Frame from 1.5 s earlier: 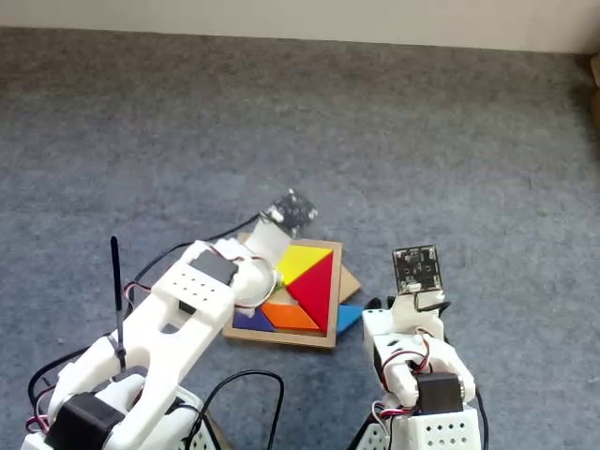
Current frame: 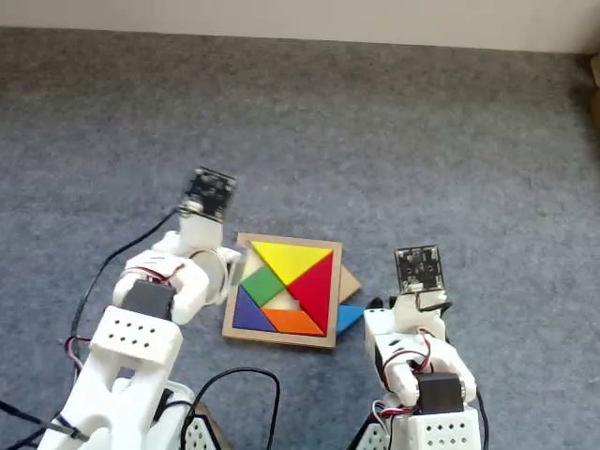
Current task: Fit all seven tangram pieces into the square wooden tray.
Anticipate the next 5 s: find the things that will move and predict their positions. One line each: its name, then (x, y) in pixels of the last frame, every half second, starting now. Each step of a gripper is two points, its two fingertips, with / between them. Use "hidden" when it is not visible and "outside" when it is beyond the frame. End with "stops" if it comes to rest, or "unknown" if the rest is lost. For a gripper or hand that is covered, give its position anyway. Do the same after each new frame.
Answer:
left gripper: (195, 272)/(230, 277) (186, 270)/(223, 272) (176, 267)/(216, 268) stops
right gripper: (379, 299)/(391, 298) (372, 300)/(384, 299) (366, 302)/(377, 300) (344, 302)/(355, 299) (361, 298)/(373, 297) (355, 289)/(368, 287) (354, 293)/(367, 285) (354, 296)/(365, 283) (353, 295)/(365, 279) (352, 292)/(366, 274) (350, 288)/(363, 269)

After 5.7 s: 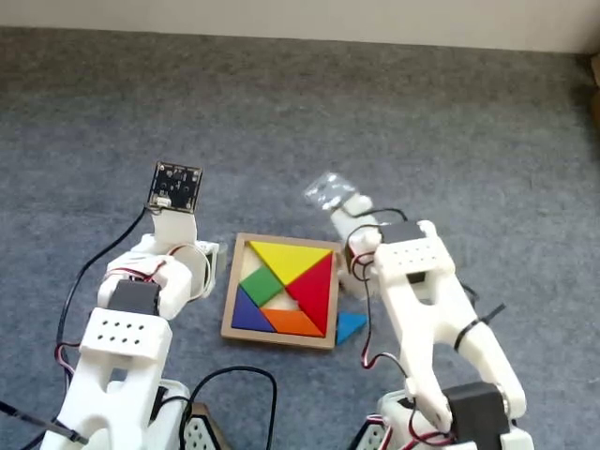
small tan wooden triangle: (347, 272) (347, 272) hidden (347, 274) (346, 274) (346, 275) (346, 280) (345, 286) (345, 292) (322, 294) (308, 295)
right gripper: (348, 284)/(360, 269) (360, 278)/(372, 270) (342, 276)/(353, 268) (352, 269)/(362, 264) (346, 268)/(358, 263) (333, 269)/(349, 263) (335, 276)/(351, 270) (341, 285)/(356, 278) (346, 293)/(361, 286) (325, 291)/(340, 284) (339, 282)/(353, 276)

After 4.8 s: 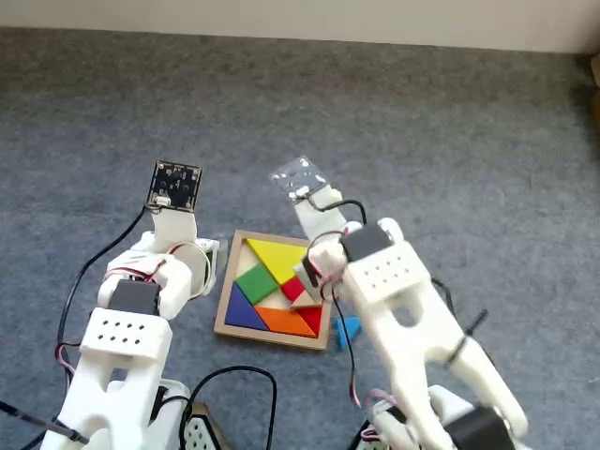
small tan wooden triangle: (308, 295) (308, 295) (308, 295) (308, 295) hidden hidden hidden hidden hidden (243, 263) (245, 259)
left gripper: (176, 266)/(218, 266) (189, 269)/(226, 273) (257, 279)/(296, 295) (279, 295)/(314, 315) (285, 287)/(306, 302) (267, 277)/(286, 289) (242, 267)/(263, 276) (225, 262)/(247, 268) (219, 263)/(240, 268) (210, 264)/(230, 269) (211, 266)/(228, 270)
right gripper: (313, 290)/(327, 282) (377, 270)/(391, 266) (404, 223)/(414, 223) stops

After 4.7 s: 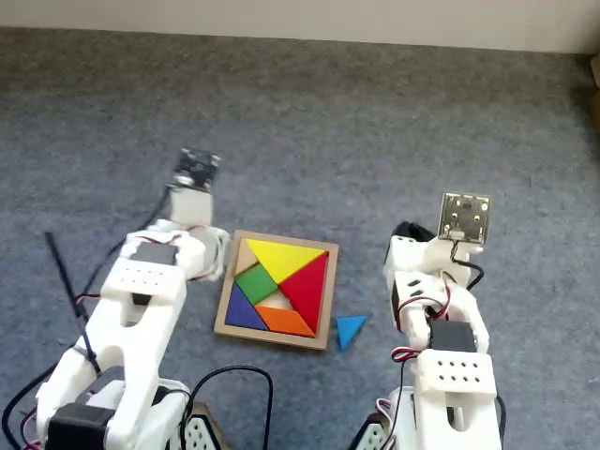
left gripper: (202, 266)/(222, 271) (217, 266)/(232, 270) (216, 257)/(229, 261) (279, 287)/(301, 302) (322, 311)/(341, 329) (331, 317)/(348, 335) (333, 318)/(349, 337) (337, 321)/(352, 343) (343, 323)/(352, 350) (343, 323)/(352, 349) (337, 317)/(347, 344)
right gripper: (404, 223)/(412, 223) (404, 223)/(412, 223) (404, 223)/(412, 223) (428, 226)/(436, 226) (443, 228)/(451, 229) (445, 229)/(454, 230) (448, 229)/(456, 230) (462, 233)/(471, 234) (496, 229)/(503, 231) (514, 234)/(522, 235) (514, 234)/(522, 235)

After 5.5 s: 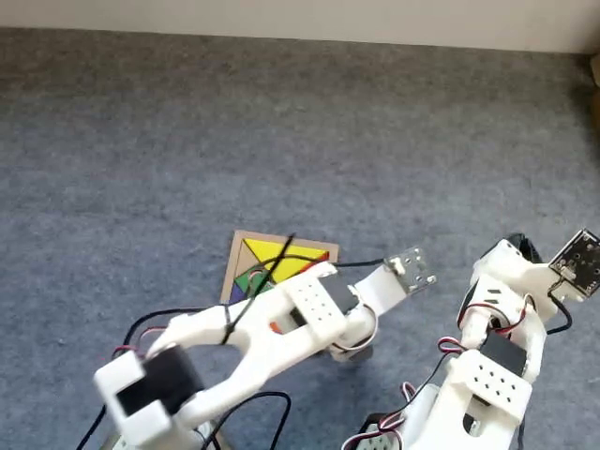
small light blue triangle: hidden (353, 337) hidden hidden hidden (269, 298) (269, 298) (277, 300) (279, 301) (279, 301) (276, 296)
left gripper: (341, 319)/(359, 352) (352, 326)/(361, 347) (346, 320)/(356, 339) (297, 294)/(307, 313) (257, 274)/(268, 292) (244, 266)/(257, 282) (239, 276)/(250, 287) (248, 290)/(258, 300) (252, 294)/(261, 303) (255, 296)/(263, 304) (257, 291)/(266, 298)
right gripper: (514, 234)/(522, 235) (514, 234)/(522, 235) (514, 234)/(522, 235) (514, 234)/(522, 235) (513, 234)/(521, 235) (511, 233)/(520, 234) (470, 220)/(478, 221) (457, 217)/(464, 218) stops

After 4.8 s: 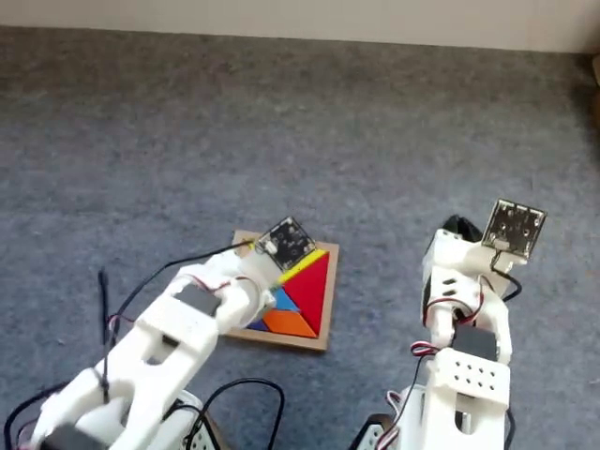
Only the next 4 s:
small tan wooden triangle: (245, 259) hidden hidden (246, 244) stops
small light blue triangle: (279, 301) (272, 288) stops
square wooden tangram tray: (278, 289) (274, 278) stops
left gripper: (256, 296)/(264, 304) (260, 283)/(269, 290) (240, 251)/(248, 255) (227, 202)/(232, 202) (209, 198)/(214, 199) (186, 243)/(194, 245) (166, 288)/(175, 290) (159, 298)/(168, 300) (159, 298)/(168, 300)
right gripper: (453, 216)/(460, 217) (452, 216)/(459, 217) (428, 220)/(435, 220) (388, 226)/(396, 226) (385, 211)/(392, 210) (378, 238)/(385, 237) (374, 295)/(382, 293) (374, 318)/(384, 317) (375, 319)/(384, 317)

